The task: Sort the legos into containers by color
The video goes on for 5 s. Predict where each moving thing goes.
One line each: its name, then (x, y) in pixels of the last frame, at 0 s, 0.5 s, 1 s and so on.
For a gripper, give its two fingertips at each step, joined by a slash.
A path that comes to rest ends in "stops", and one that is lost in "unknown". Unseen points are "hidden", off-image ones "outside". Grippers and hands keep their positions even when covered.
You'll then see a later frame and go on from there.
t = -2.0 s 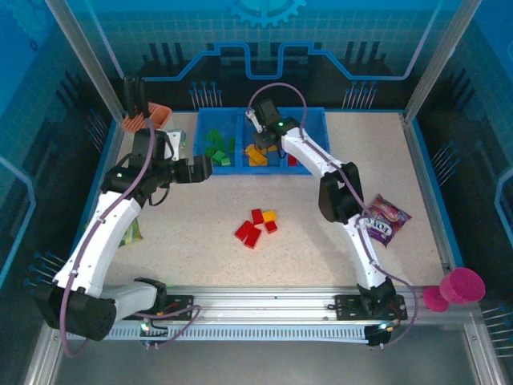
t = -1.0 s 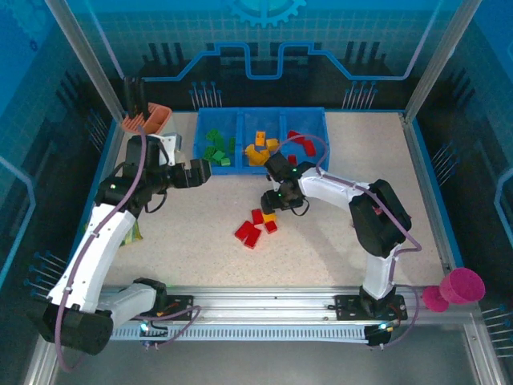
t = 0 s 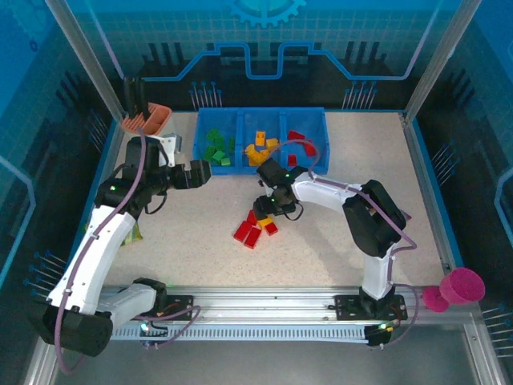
yellow lego brick: (265, 221) (262, 225) (263, 227) (261, 226) hidden hidden hidden (253, 150) hidden hidden hidden
long red lego brick: (252, 237) (252, 239) (252, 239) (253, 237) (255, 214) (254, 197) (250, 189) stops
robot's right gripper: (261, 216)/(278, 212) (257, 223)/(276, 217) (253, 229)/(271, 221) (257, 229)/(270, 222) (267, 219)/(277, 214) (264, 184)/(273, 180) (256, 172)/(265, 167) (251, 141)/(260, 137) (254, 142)/(265, 137) (249, 141)/(260, 134) (243, 180)/(252, 171)

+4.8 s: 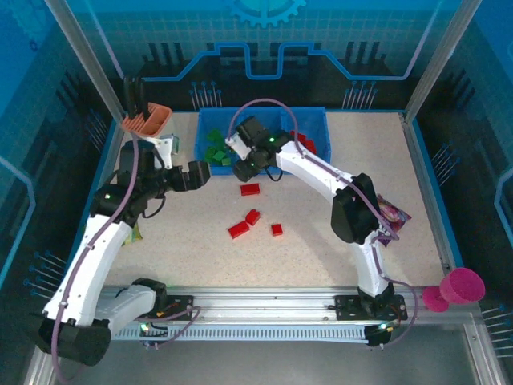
long red lego brick: (250, 189) hidden hidden hidden hidden hidden hidden hidden hidden (298, 152) (298, 152)
robot's left gripper: (179, 170)/(206, 168) (172, 177)/(199, 175) (171, 181)/(199, 178) (174, 182)/(201, 177) (177, 179)/(204, 175) (179, 177)/(206, 172) (183, 174)/(210, 169) (183, 168)/(210, 163) stops
robot's right gripper: (241, 173)/(251, 165) (243, 190)/(250, 180) (243, 194)/(248, 178) (247, 200)/(249, 185) (249, 202)/(250, 193) (258, 202)/(260, 196) (302, 161)/(308, 158) (304, 138)/(310, 134) (301, 144)/(310, 137) (297, 159)/(312, 151) (282, 219)/(301, 214)

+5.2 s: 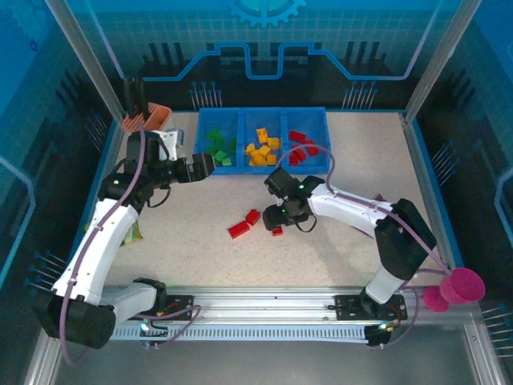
small square red lego brick: (277, 229) (277, 229) hidden hidden hidden (313, 161) hidden (313, 161) (313, 161) (313, 161) hidden
robot's right gripper: (271, 224)/(290, 218) (270, 233)/(284, 228) (297, 206)/(305, 203) (300, 157)/(307, 154) (303, 161)/(311, 157) (301, 159)/(310, 156) (267, 177)/(279, 169) (245, 216)/(256, 207) (248, 220)/(258, 211) (250, 215)/(257, 209) (278, 191)/(286, 186)

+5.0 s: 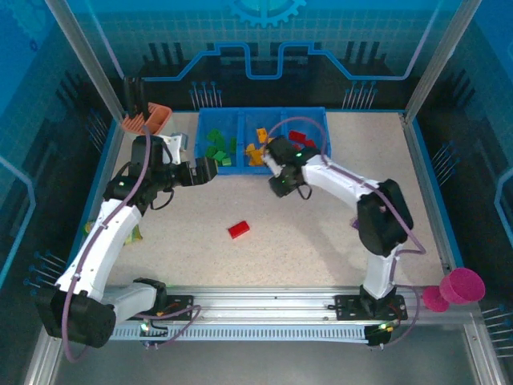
long red lego brick: (238, 229) (238, 229) (238, 229) (238, 229) (238, 229) (238, 229) (238, 229) (239, 230) (253, 222) hidden (306, 149)
robot's right gripper: (279, 190)/(287, 185) (307, 137)/(316, 133) (298, 128)/(309, 123) (299, 130)/(311, 125) (263, 160)/(277, 144) (245, 224)/(239, 200) (239, 236)/(232, 214) (239, 234)/(236, 227) (285, 191)/(286, 184) (318, 146)/(321, 140) (304, 145)/(306, 140)

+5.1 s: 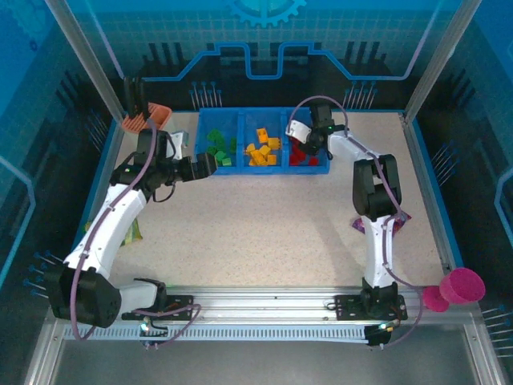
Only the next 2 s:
robot's left gripper: (188, 169)/(213, 164) (185, 167)/(211, 162) (160, 180)/(189, 179) (166, 191)/(193, 191) (164, 179)/(191, 178)
robot's right gripper: (301, 146)/(304, 140) (300, 143)/(308, 128) (311, 157)/(337, 141) (331, 189)/(359, 184) (331, 181)/(358, 177)

